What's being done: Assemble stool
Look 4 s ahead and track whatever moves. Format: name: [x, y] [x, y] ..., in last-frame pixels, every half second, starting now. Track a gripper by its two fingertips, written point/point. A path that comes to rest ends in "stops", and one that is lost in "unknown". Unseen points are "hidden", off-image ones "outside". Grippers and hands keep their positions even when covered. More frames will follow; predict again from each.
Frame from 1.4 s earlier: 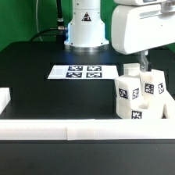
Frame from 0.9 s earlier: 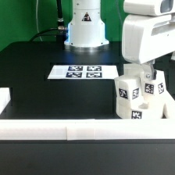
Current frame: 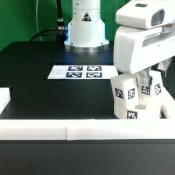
white stool leg: [151, 90] [154, 89] [157, 89] [157, 89] [159, 89] [160, 90] [161, 90] [160, 90] [157, 89]
round white stool seat: [138, 109] [140, 109] [139, 109] [138, 109] [138, 108] [139, 107] [140, 108] [139, 105] [137, 106]
white stool leg: [125, 93] [129, 94] [130, 94] [128, 93] [127, 92] [126, 91] [129, 91] [126, 87] [123, 89]
white stool leg: [132, 81] [133, 81] [132, 81] [131, 81] [134, 80] [138, 80] [137, 80] [141, 77] [136, 79]
gripper: [148, 84]/[158, 79] [148, 83]/[161, 80] [151, 81]/[168, 82] [151, 80]/[167, 83] [155, 78]/[168, 83] [158, 80]/[164, 85] [161, 80]/[162, 85] [165, 81]/[160, 84] [165, 75]/[159, 80]

